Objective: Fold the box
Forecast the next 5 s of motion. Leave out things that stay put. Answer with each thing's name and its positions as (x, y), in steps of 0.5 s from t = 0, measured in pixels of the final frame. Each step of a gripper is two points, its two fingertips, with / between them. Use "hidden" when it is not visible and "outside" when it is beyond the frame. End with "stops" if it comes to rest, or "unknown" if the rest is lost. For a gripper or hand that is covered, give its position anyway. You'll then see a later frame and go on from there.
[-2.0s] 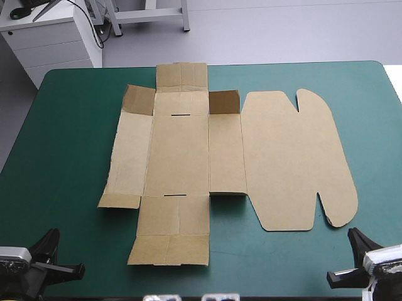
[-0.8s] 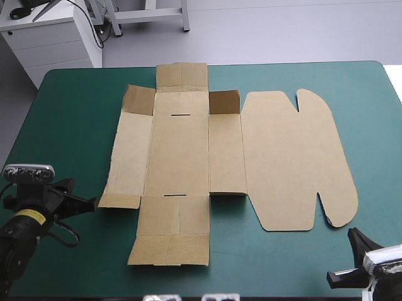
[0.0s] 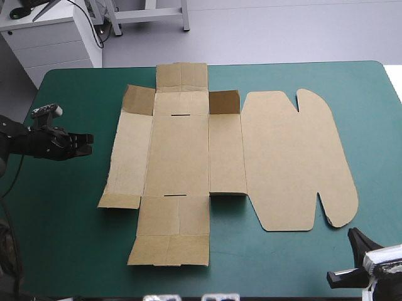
brown cardboard box: (224, 163) (224, 163) (224, 163) (225, 163) (224, 163) (210, 165) (212, 188) (197, 181) (200, 184) (212, 192) (214, 195)
left gripper: (92, 149)/(89, 153) (102, 152)/(97, 158) (123, 157)/(111, 165) (137, 163)/(125, 171) (134, 167)/(131, 170) (120, 153)/(117, 155) (132, 141)/(129, 138) (149, 126)/(148, 122) (165, 121)/(165, 113) (176, 124)/(176, 113) (178, 125)/(178, 115)
right gripper: (351, 230)/(355, 229) (351, 230)/(355, 229) (351, 230)/(355, 229) (351, 230)/(355, 229) (351, 230)/(355, 229) (351, 230)/(355, 229) (351, 230)/(355, 229) (351, 230)/(355, 229) (351, 230)/(355, 229) (351, 230)/(355, 229) (345, 206)/(349, 205)

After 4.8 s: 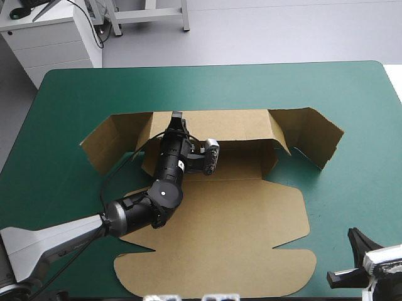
brown cardboard box: (214, 195) (214, 195) (214, 195) (214, 195) (214, 195) (214, 196) (212, 197) (209, 198) (206, 199) stops
right gripper: (351, 230)/(355, 229) (336, 167)/(339, 165) (321, 104)/(323, 101) (304, 96)/(307, 93) (294, 105)/(297, 103) (292, 118)/(294, 115) (286, 123)/(287, 120) (283, 136)/(284, 132) (280, 149)/(280, 145) (282, 167)/(283, 162) (272, 180)/(272, 174)

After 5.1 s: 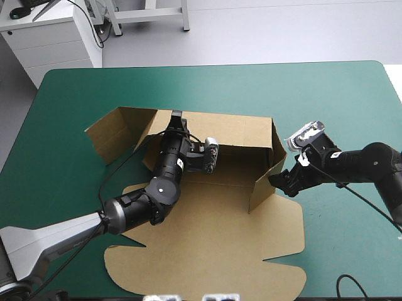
brown cardboard box: (205, 199) (205, 199) (204, 200) (204, 200) (204, 201) (204, 201) (193, 201) (194, 202) (216, 206) (230, 208) (235, 206)
left gripper: (177, 125)/(177, 115) (178, 125)/(178, 115) (179, 125)/(179, 115) (179, 125)/(179, 115) (180, 125)/(180, 115) (180, 125)/(180, 115) (173, 124)/(173, 114) (181, 139)/(184, 113) (193, 150)/(195, 115) (203, 158)/(205, 119) (201, 163)/(202, 124)
right gripper: (269, 182)/(269, 177) (265, 182)/(265, 177) (257, 173)/(258, 168) (254, 169)/(258, 160) (257, 172)/(267, 157) (256, 171)/(266, 156) (248, 171)/(257, 156) (250, 164)/(255, 156) (261, 155)/(264, 150) (270, 150)/(273, 146) (276, 148)/(280, 144)

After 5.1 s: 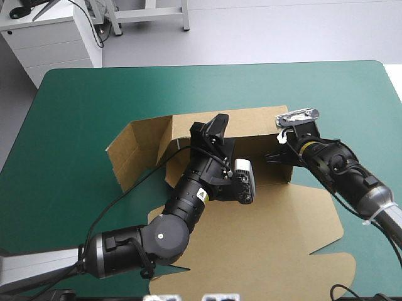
brown cardboard box: (236, 205) (237, 206) (236, 206) (229, 207) (222, 208) (220, 208) (222, 207) (224, 206) (225, 205) (226, 204) (232, 187)
left gripper: (198, 164)/(198, 124) (79, 99)/(106, 85) (25, 105)/(51, 100) (40, 119)/(65, 116) (40, 118)/(65, 116) (40, 117)/(64, 115) (41, 118)/(66, 116) (42, 119)/(67, 117) (43, 120)/(68, 118) (46, 119)/(71, 117) (48, 119)/(73, 117)
right gripper: (278, 147)/(281, 144) (279, 148)/(283, 144) (280, 150)/(284, 146) (285, 155)/(289, 152) (284, 163)/(289, 160) (276, 166)/(283, 164) (272, 162)/(287, 160) (267, 157)/(290, 157) (264, 160)/(293, 161) (271, 161)/(282, 161) (284, 138)/(289, 136)

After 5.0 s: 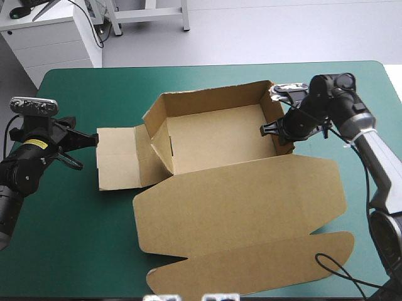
brown cardboard box: (230, 191) (253, 148) (221, 148) (229, 157) (234, 159) (236, 160) (237, 160) (237, 161) (234, 163) stops
left gripper: (48, 119)/(73, 117) (42, 114)/(62, 113) (59, 121)/(80, 123) (91, 123)/(110, 130) (117, 119)/(135, 128) (136, 116)/(150, 124) (151, 113)/(159, 120) (163, 111)/(166, 117) (164, 114)/(167, 120) (167, 122)/(170, 132) (172, 122)/(176, 143)
right gripper: (280, 140)/(285, 138) (321, 117)/(326, 115) (305, 109)/(310, 105) (287, 112)/(292, 110) (286, 111)/(291, 108) (285, 111)/(290, 108) (286, 111)/(291, 109) (283, 112)/(288, 110) (276, 114)/(281, 111) stops

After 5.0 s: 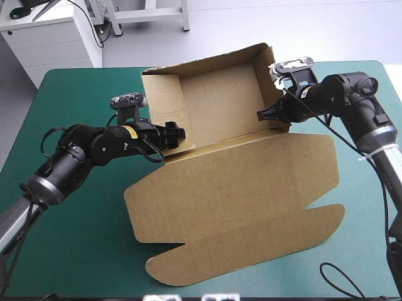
brown cardboard box: (233, 164) (227, 162) (228, 163) (228, 171) (226, 187) (225, 196) (223, 199) stops
left gripper: (172, 123)/(177, 143) (170, 116)/(175, 136) (163, 113)/(171, 129) (152, 123)/(166, 129) (163, 131)/(169, 132) (165, 140)/(171, 140) (165, 143)/(171, 144) (162, 139)/(172, 140) (157, 128)/(175, 130) (134, 105)/(160, 108) (84, 65)/(118, 68)
right gripper: (274, 114)/(279, 112) (268, 116)/(273, 113) (270, 117)/(275, 114) (271, 122)/(276, 120) (272, 135)/(277, 133) (268, 144)/(273, 143) (267, 148)/(272, 147) (262, 148)/(274, 146) (256, 144)/(277, 142) (252, 136)/(280, 133) (254, 123)/(282, 119)

